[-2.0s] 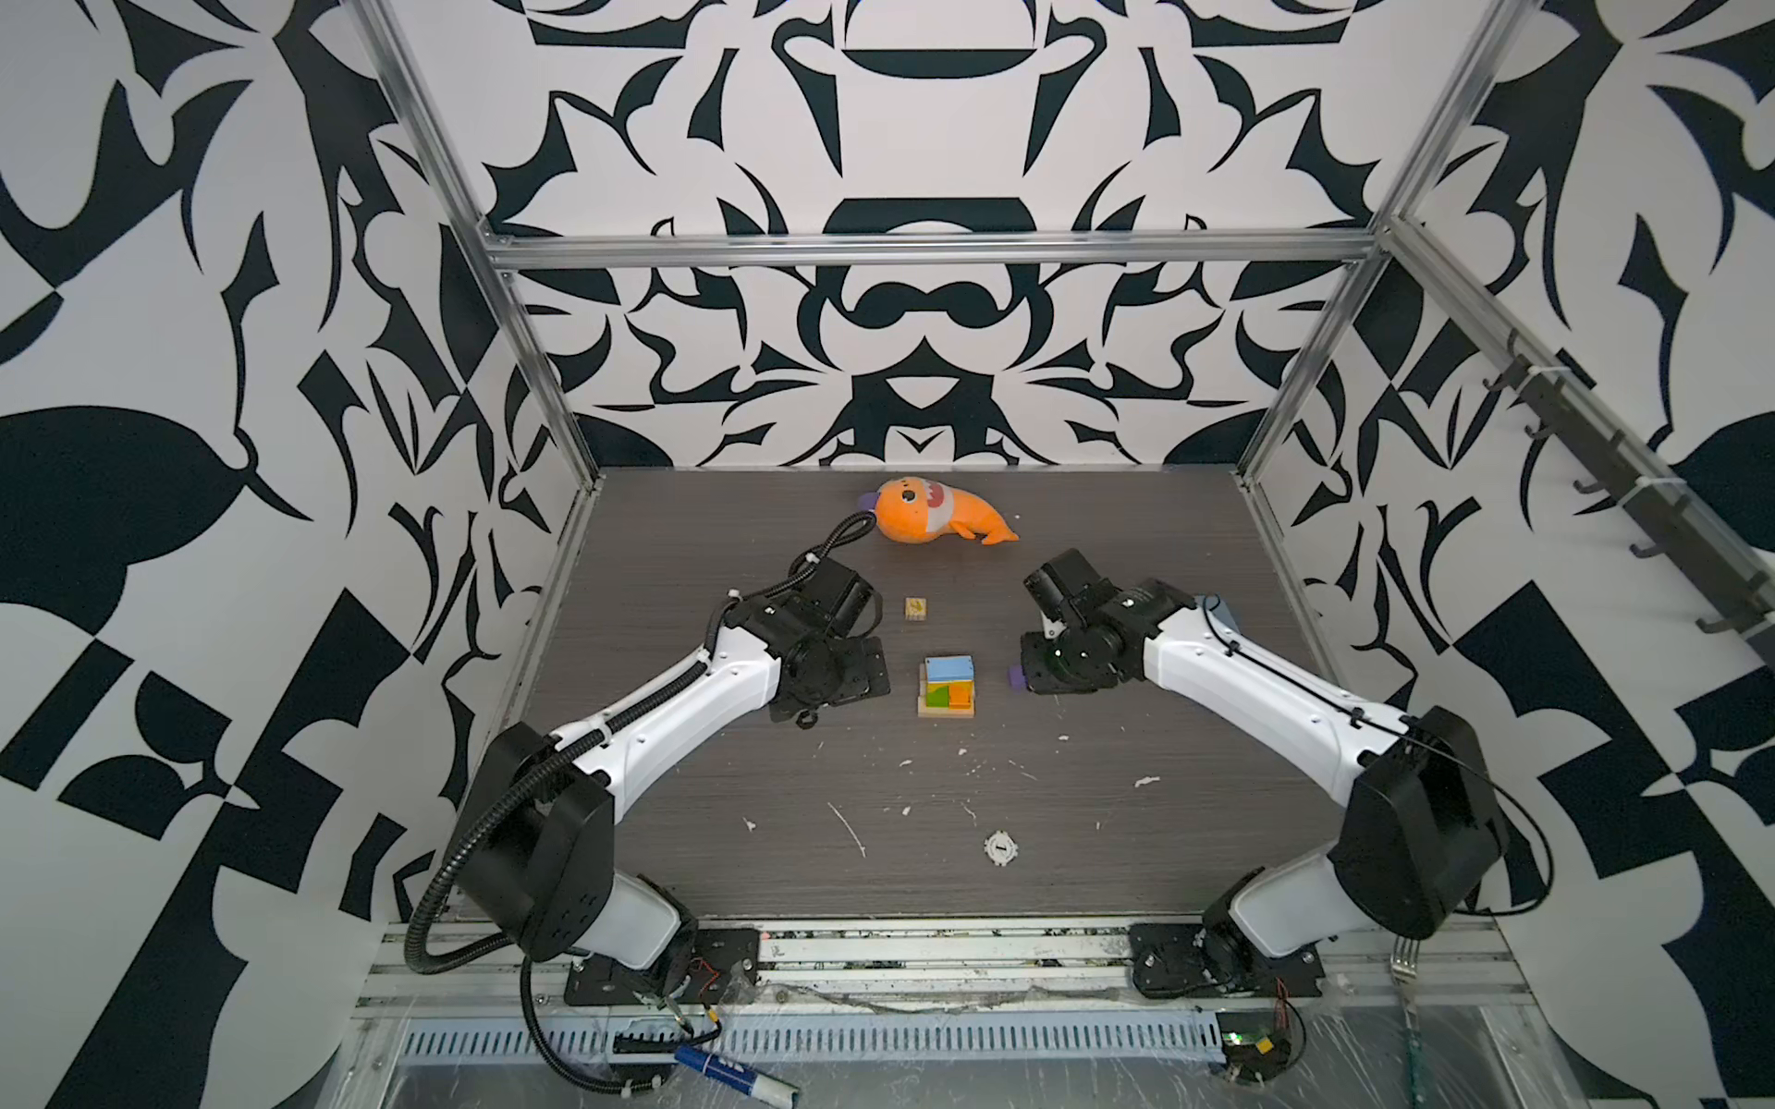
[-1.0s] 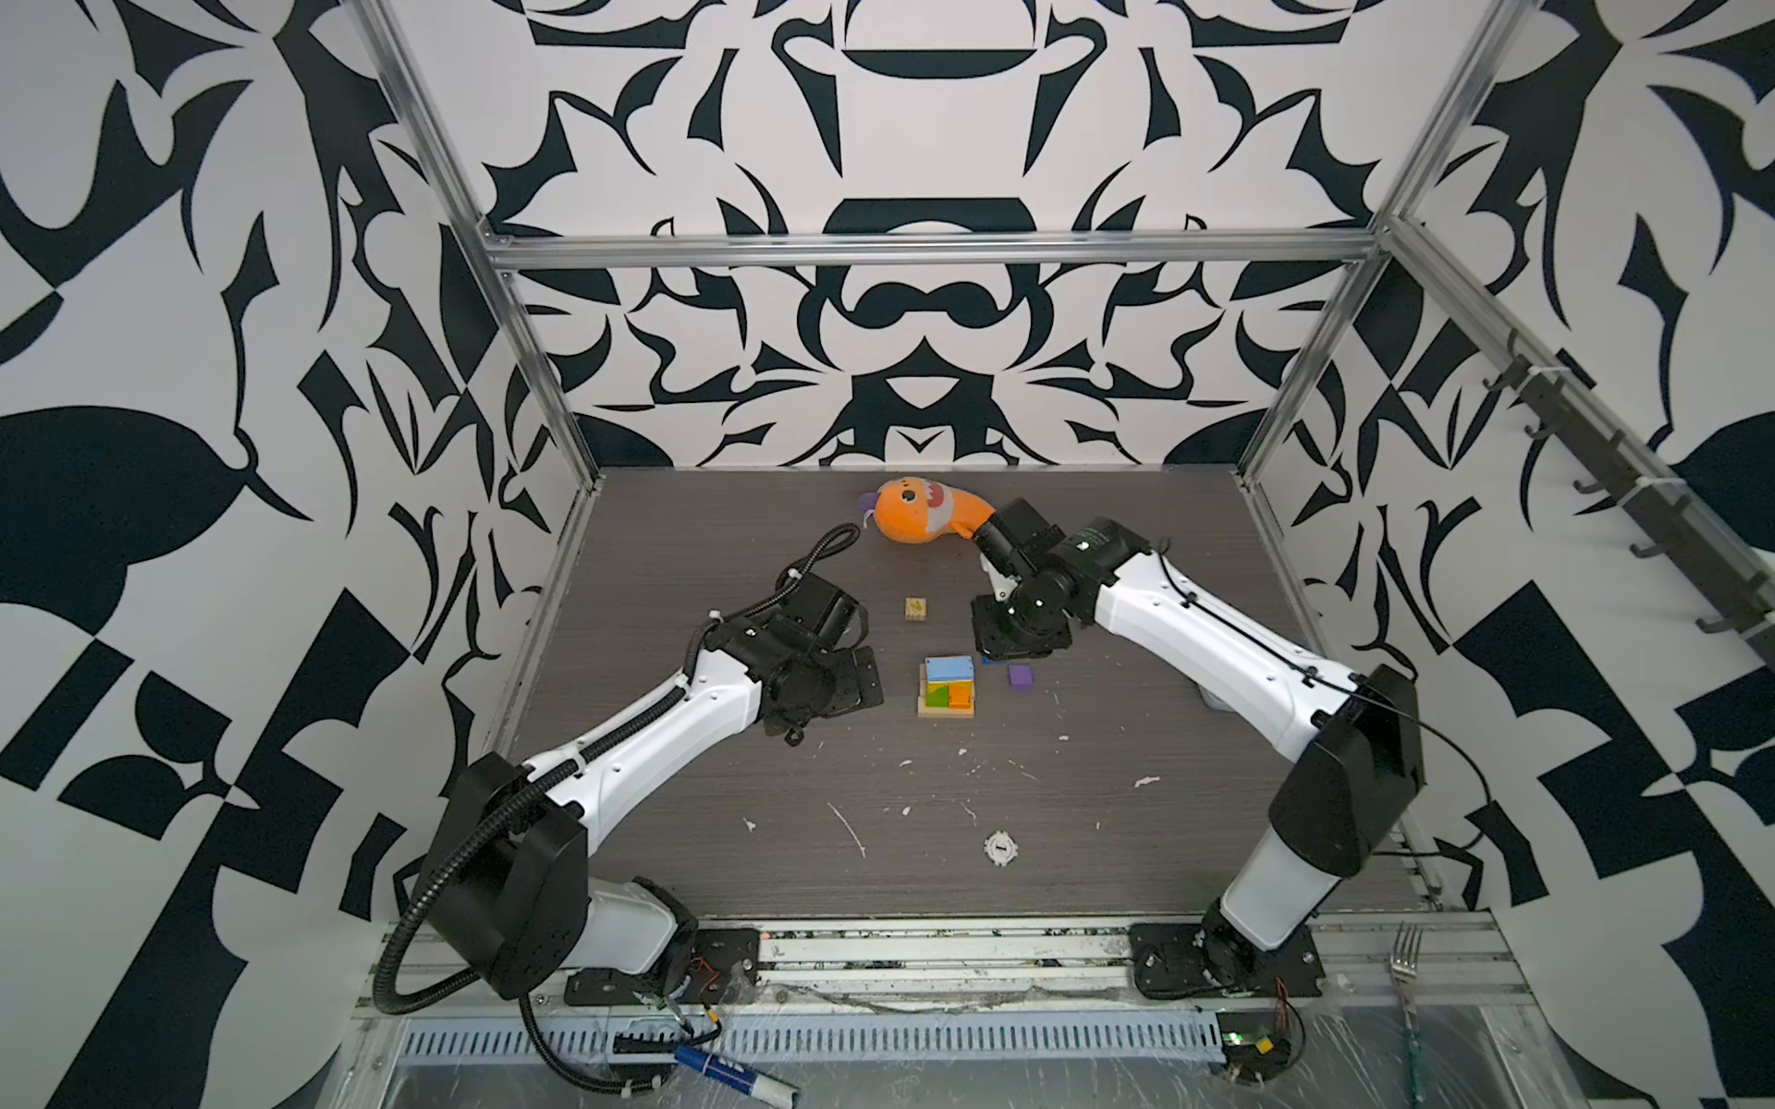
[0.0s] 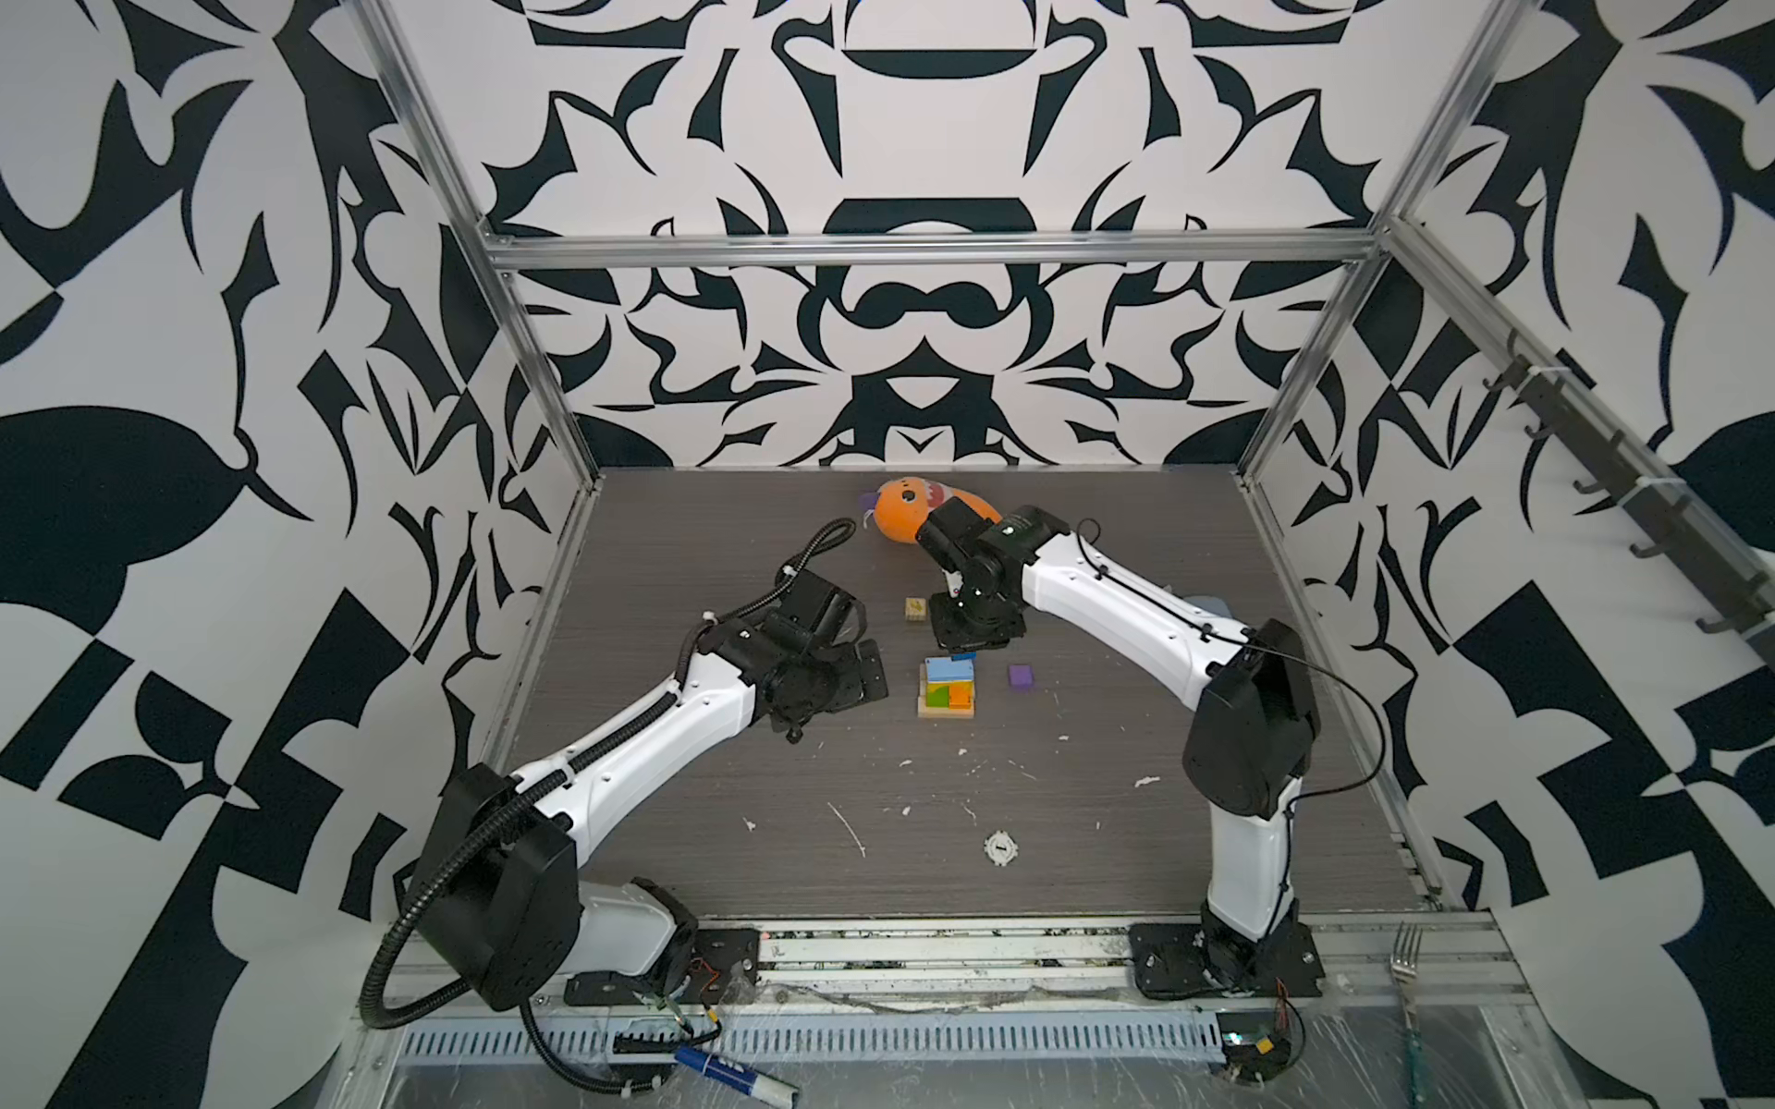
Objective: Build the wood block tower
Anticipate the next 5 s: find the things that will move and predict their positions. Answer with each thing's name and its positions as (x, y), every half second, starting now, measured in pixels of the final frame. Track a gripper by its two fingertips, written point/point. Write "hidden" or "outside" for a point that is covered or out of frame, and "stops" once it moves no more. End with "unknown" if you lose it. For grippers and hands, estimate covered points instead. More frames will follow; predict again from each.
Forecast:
robot's left gripper: (811, 704)/(881, 681) (814, 703)/(883, 680) (814, 704)/(883, 680) (813, 706)/(882, 681) (814, 706)/(882, 682) (815, 707)/(883, 683) (816, 708)/(884, 684) (816, 707)/(884, 683) (812, 707)/(882, 685) (805, 662)/(876, 648) (840, 628)/(905, 619)
robot's right gripper: (950, 647)/(969, 644) (942, 651)/(961, 648) (939, 656)/(958, 653) (940, 659)/(959, 657) (940, 661)/(959, 659) (939, 663)/(957, 661) (937, 663)/(959, 660) (934, 663)/(962, 660) (924, 662)/(969, 657) (923, 630)/(982, 625) (962, 653)/(1019, 645)

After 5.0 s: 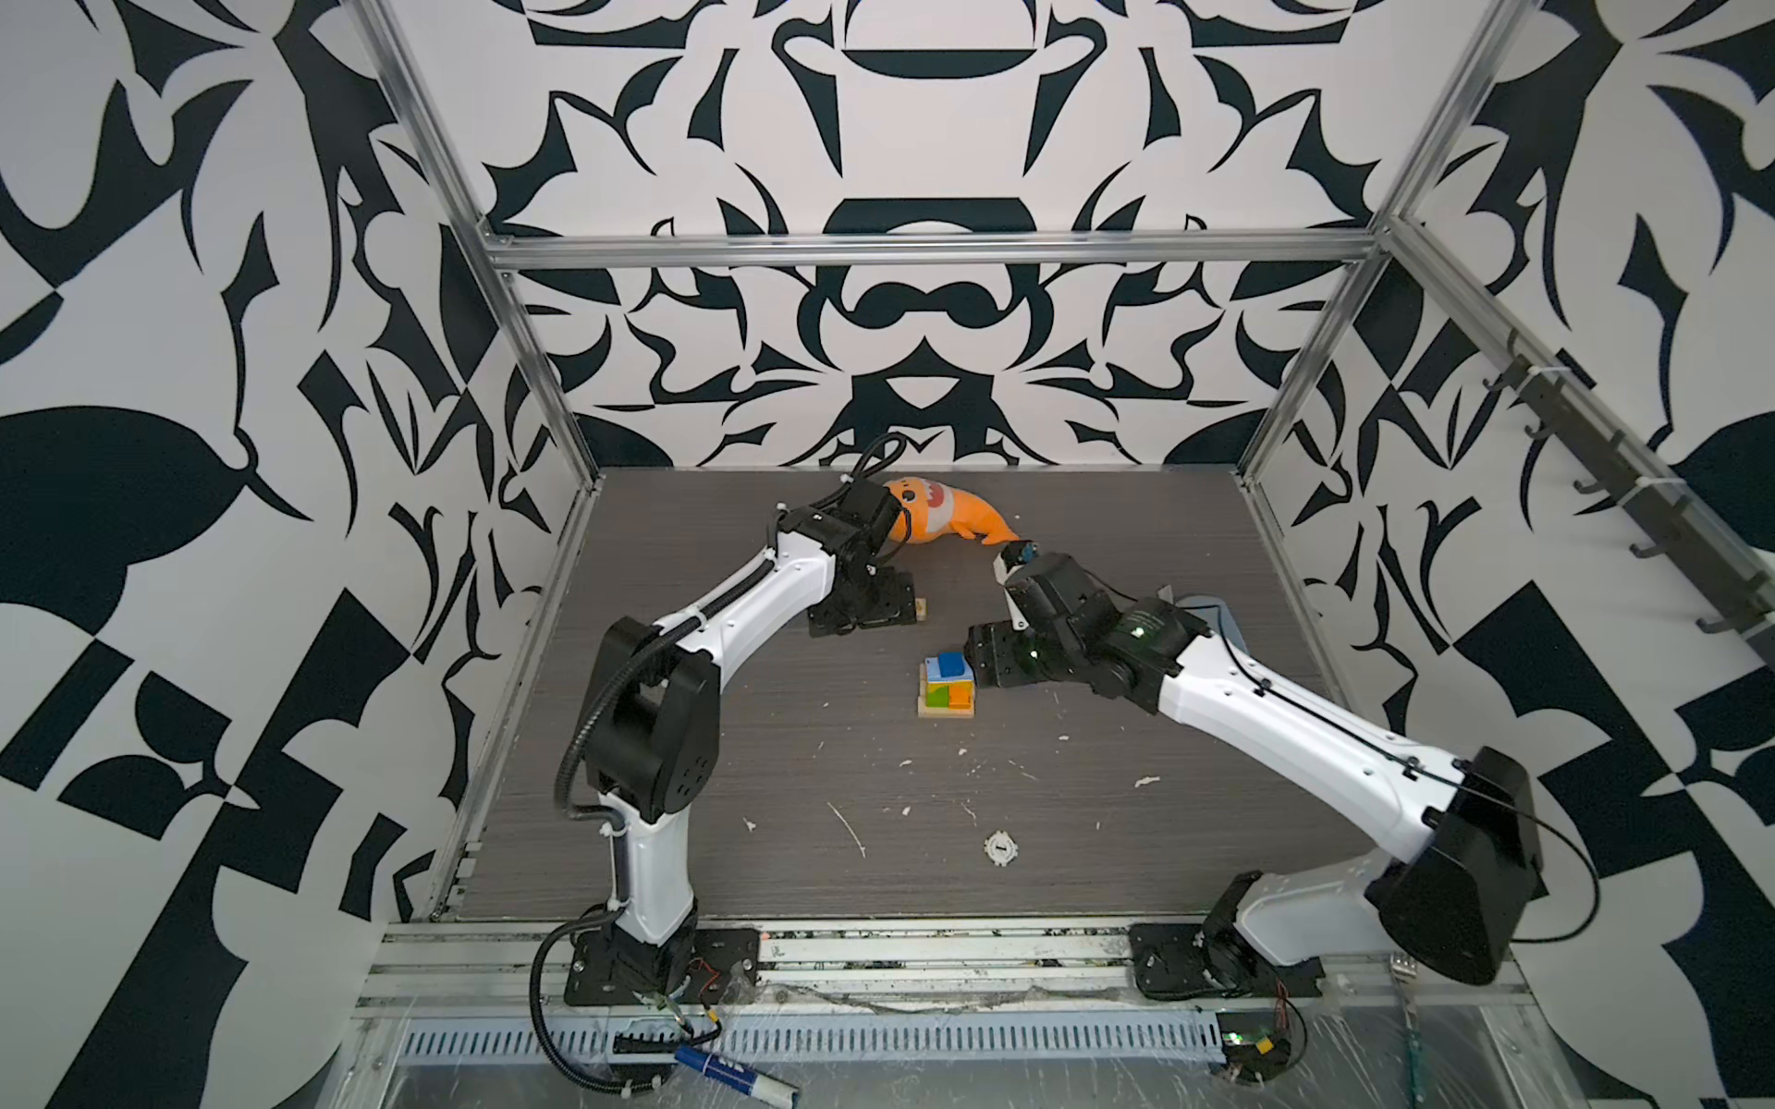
robot's left gripper: (843, 626)/(906, 617) (872, 606)/(922, 600) (892, 604)/(935, 600) (893, 614)/(928, 613) (899, 613)/(919, 613) (895, 616)/(915, 617) (886, 606)/(907, 607) (883, 609)/(905, 611) (913, 635)/(936, 633) (929, 641)/(952, 635) (938, 653)/(960, 645)
robot's right gripper: (965, 654)/(1022, 646) (997, 683)/(1054, 676) (1001, 680)/(1058, 674) (1003, 680)/(1060, 674) (1007, 682)/(1063, 677) (1008, 684)/(1064, 678) (1012, 678)/(1069, 673) (1019, 678)/(1076, 674) (1021, 678)/(1079, 679) (1033, 686)/(1090, 688) (1034, 691)/(1091, 693)

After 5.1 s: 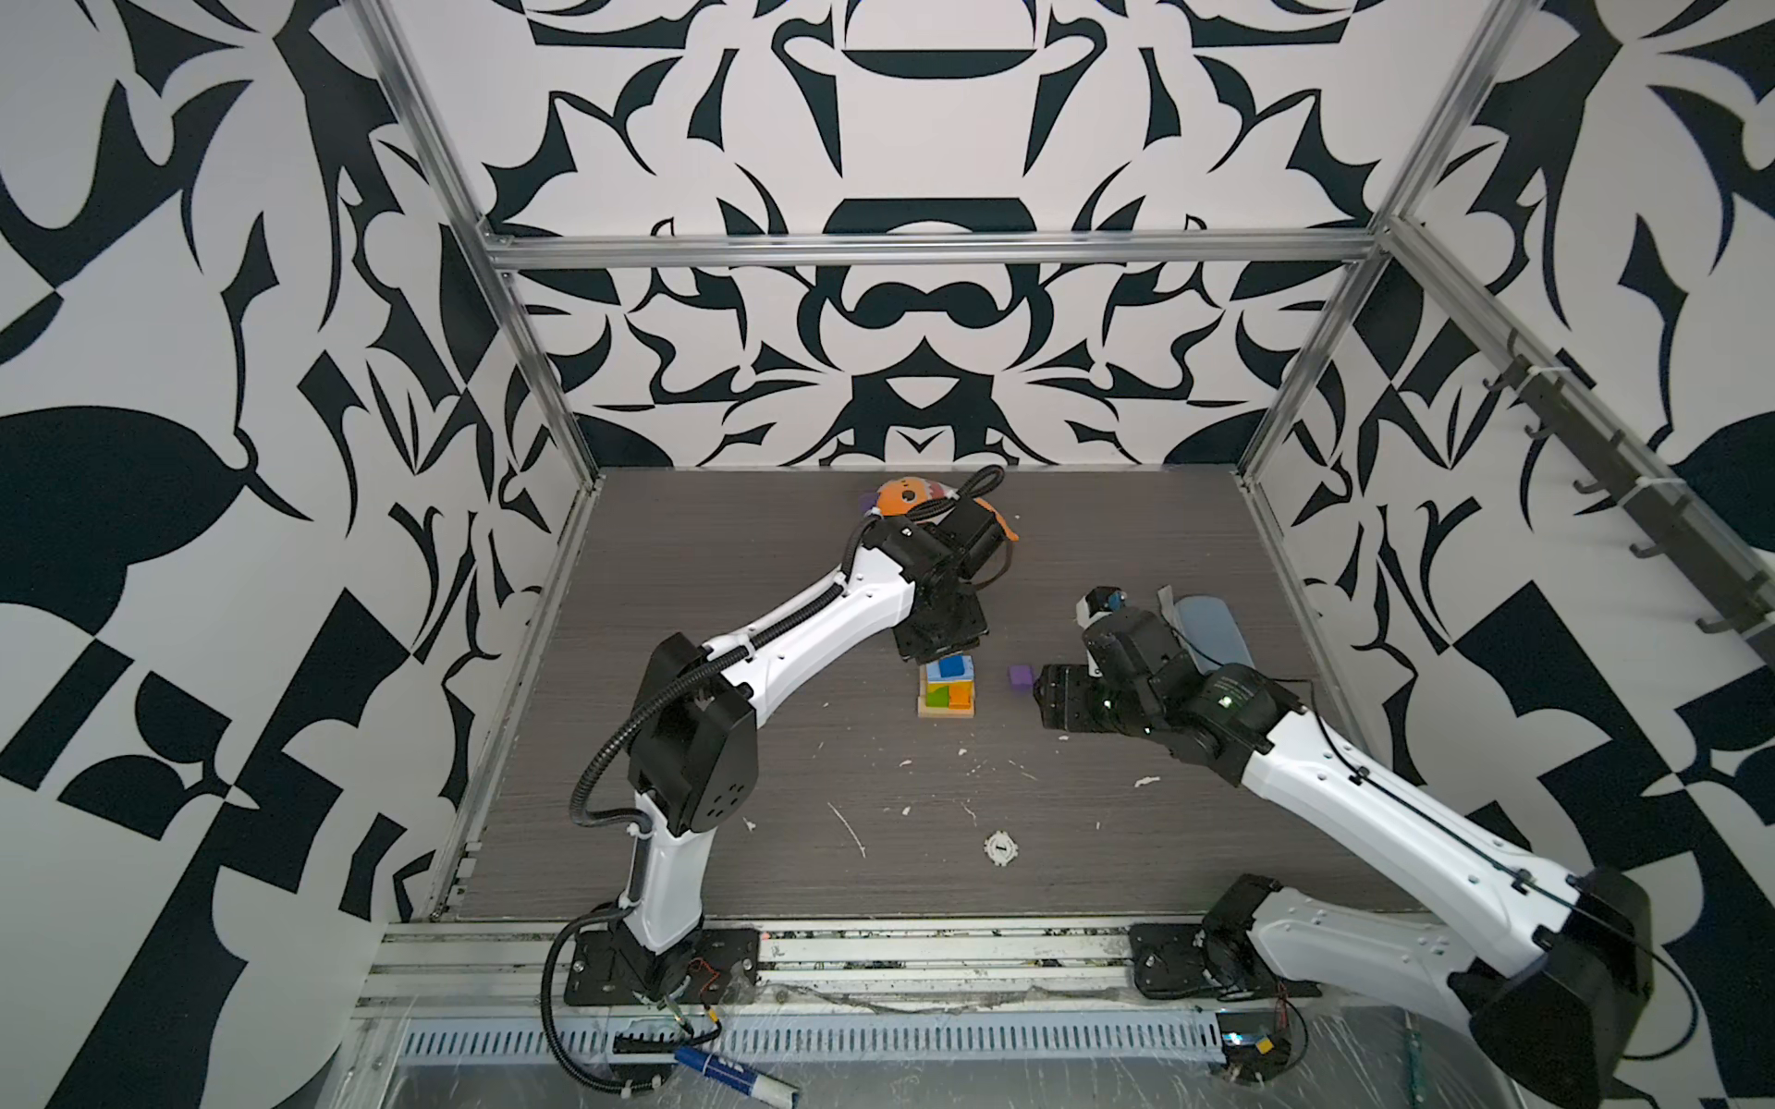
robot's left gripper: (940, 653)/(963, 646) (945, 657)/(967, 649) (944, 659)/(966, 652) (944, 663)/(966, 656) (942, 666)/(965, 659) (936, 671)/(968, 662) (938, 660)/(984, 649) (908, 658)/(973, 647) (854, 664)/(928, 650) (812, 689)/(885, 669) (809, 701)/(881, 681)
robot's right gripper: (1035, 690)/(1091, 692) (1036, 691)/(1093, 693) (1038, 692)/(1094, 695) (1040, 692)/(1096, 696) (1040, 694)/(1097, 698) (1040, 694)/(1097, 698) (1041, 694)/(1097, 697) (1030, 682)/(1090, 684) (1011, 665)/(1070, 664) (1017, 650)/(1070, 652) (1009, 657)/(1055, 658)

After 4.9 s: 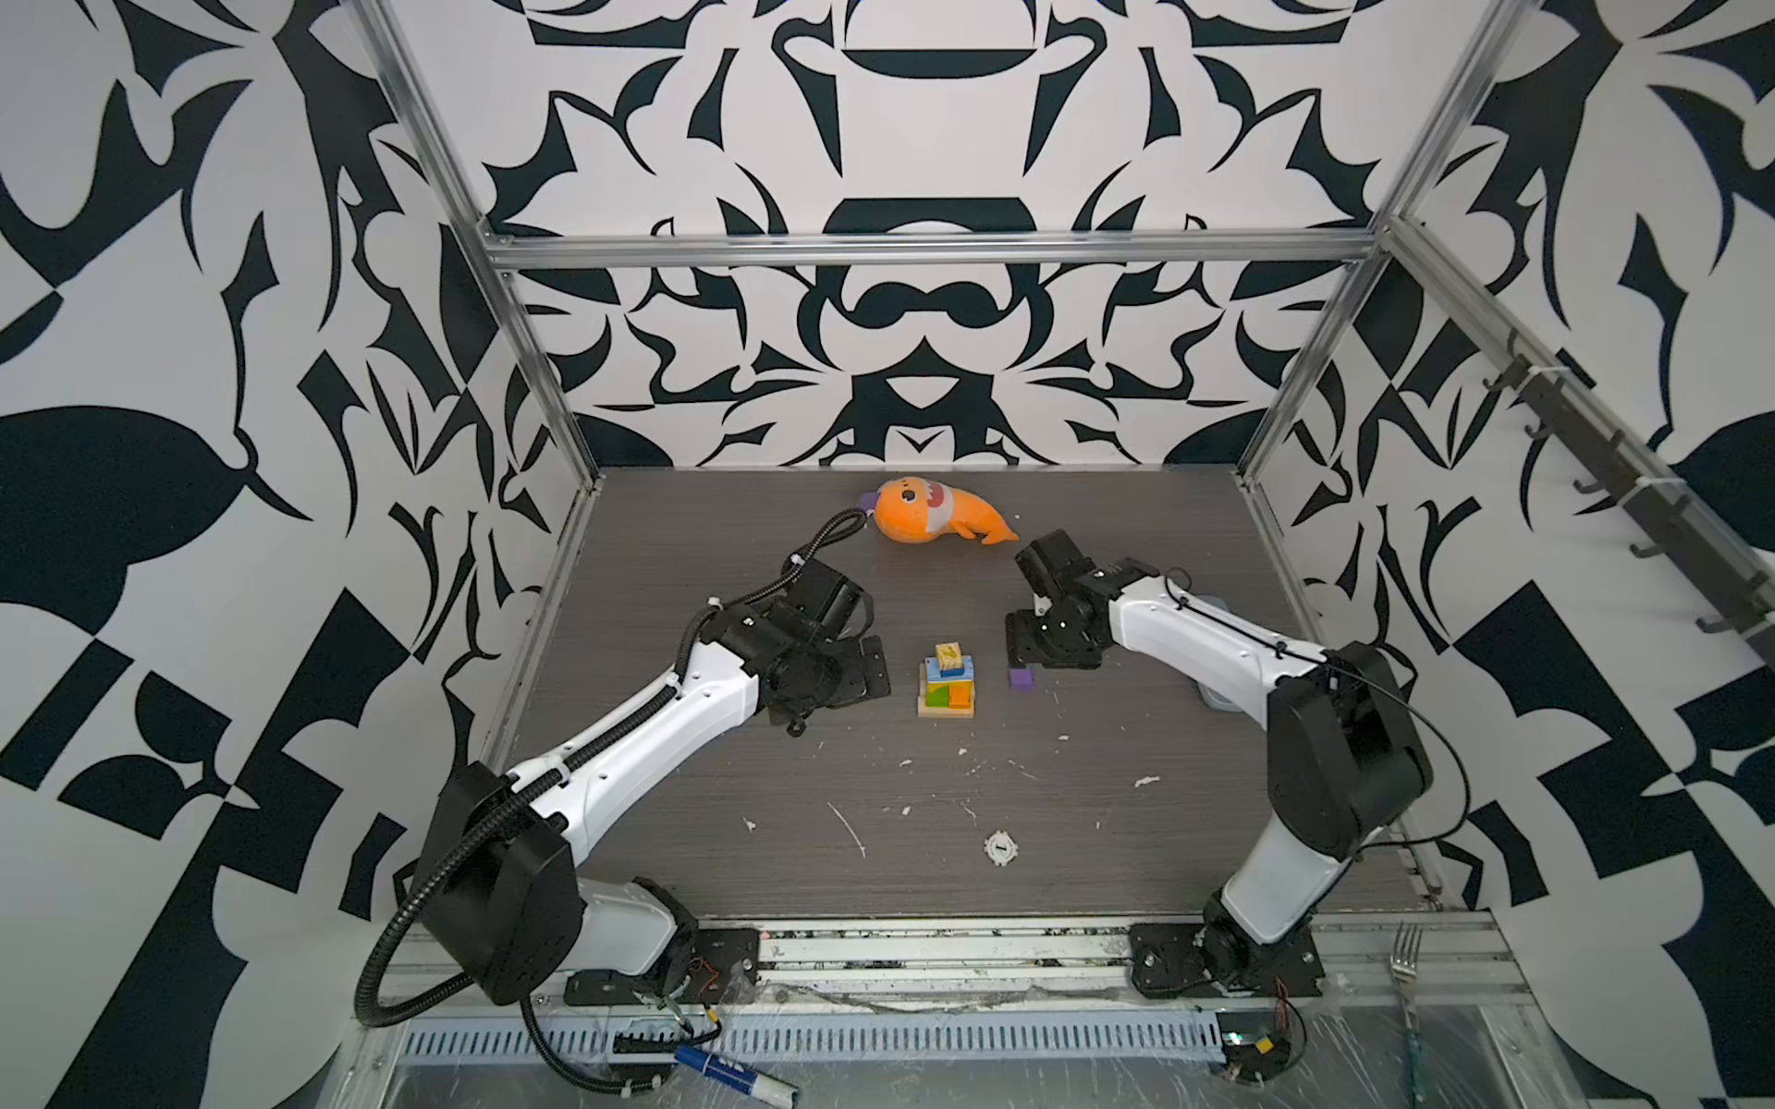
purple block: (1021, 674) (1021, 674) (1021, 674) (1021, 674) hidden hidden hidden hidden hidden (949, 635) (949, 638)
robot's right gripper: (1011, 655)/(1060, 656) (1005, 667)/(1047, 668) (1006, 672)/(1040, 674) (1002, 675)/(1032, 676) (1008, 673)/(1029, 674) (1007, 670)/(1028, 670) (1004, 678)/(1031, 678) (1006, 665)/(1026, 664) (978, 618)/(999, 616) (941, 628)/(962, 624) (939, 637)/(960, 633)

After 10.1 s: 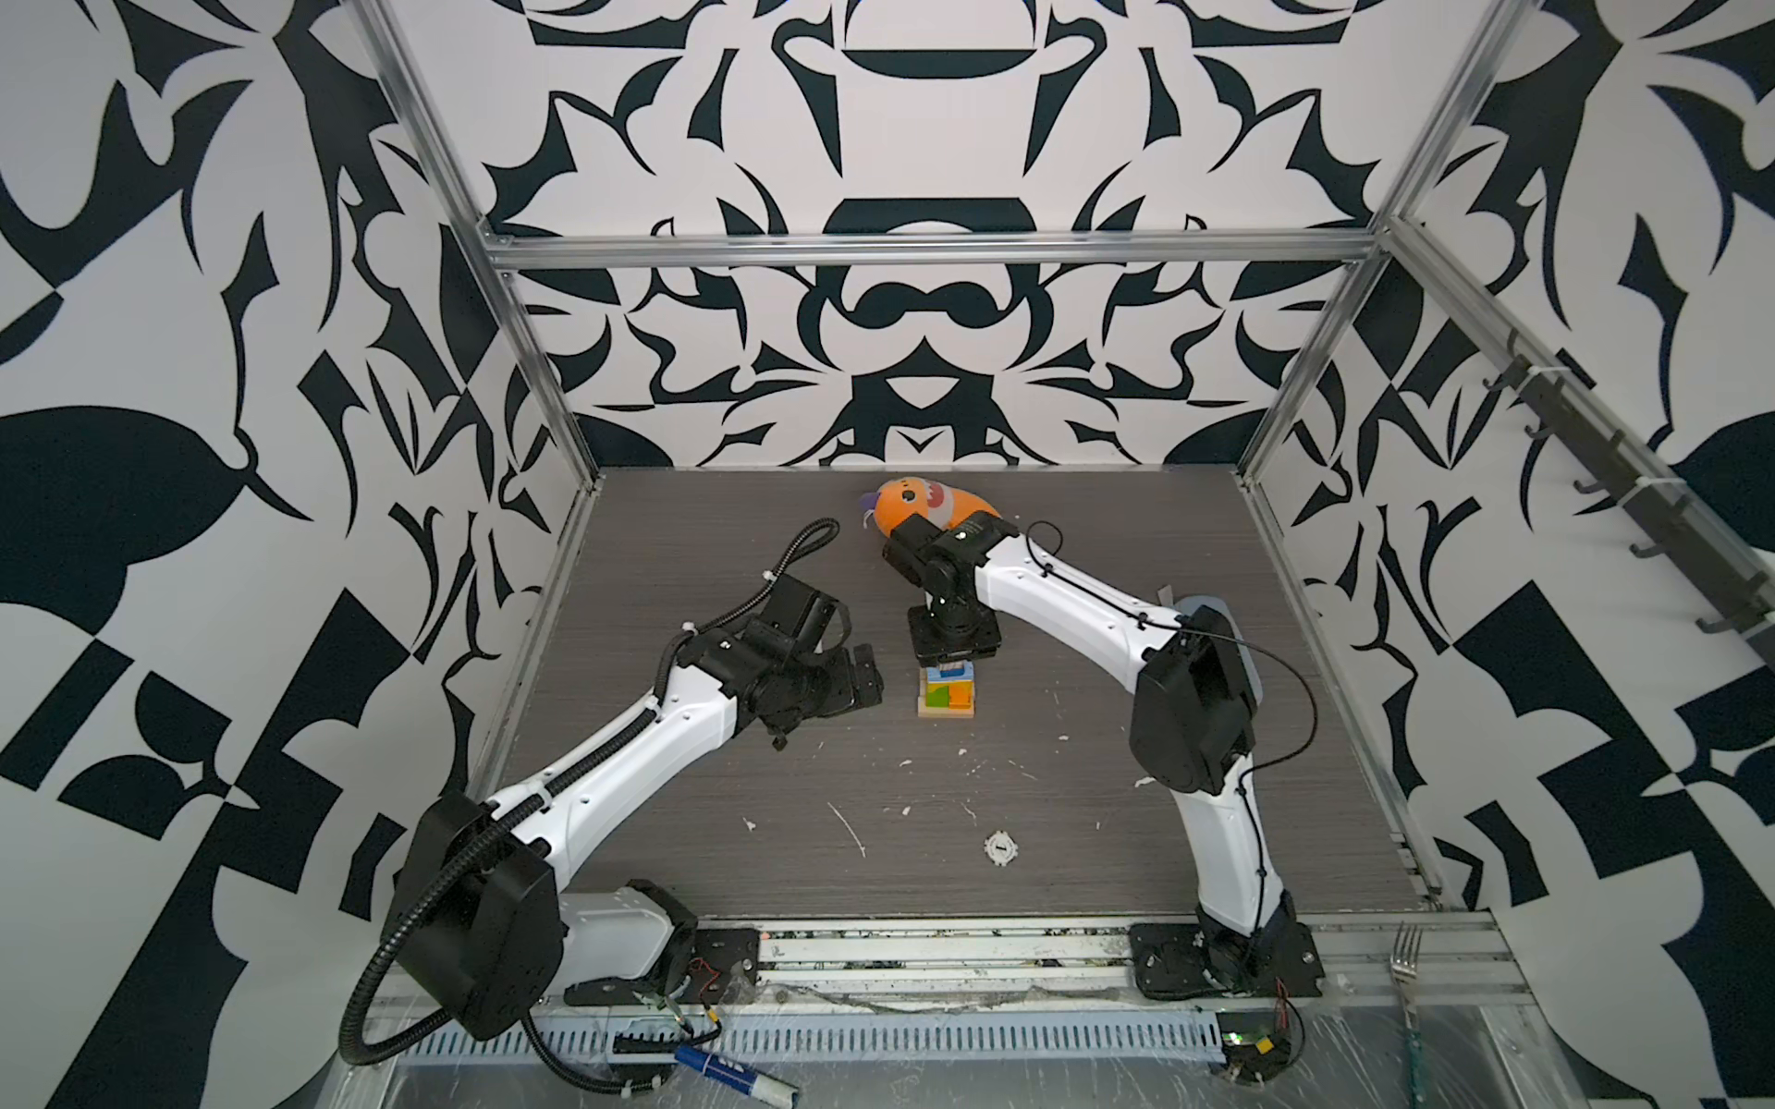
robot's left gripper: (812, 706)/(880, 685) (810, 705)/(879, 684) (810, 705)/(879, 684) (809, 704)/(878, 683) (809, 704)/(877, 683) (809, 704)/(877, 683) (809, 704)/(877, 683) (809, 704)/(877, 683) (807, 705)/(875, 684) (795, 671)/(864, 650) (733, 612)/(805, 595)
robot's right gripper: (929, 664)/(965, 658) (931, 663)/(963, 658) (932, 663)/(962, 659) (933, 665)/(960, 662) (933, 665)/(959, 661) (935, 664)/(958, 661) (932, 665)/(962, 660) (924, 661)/(965, 656) (910, 638)/(972, 629) (931, 600)/(1002, 584) (1057, 611)/(1134, 609)

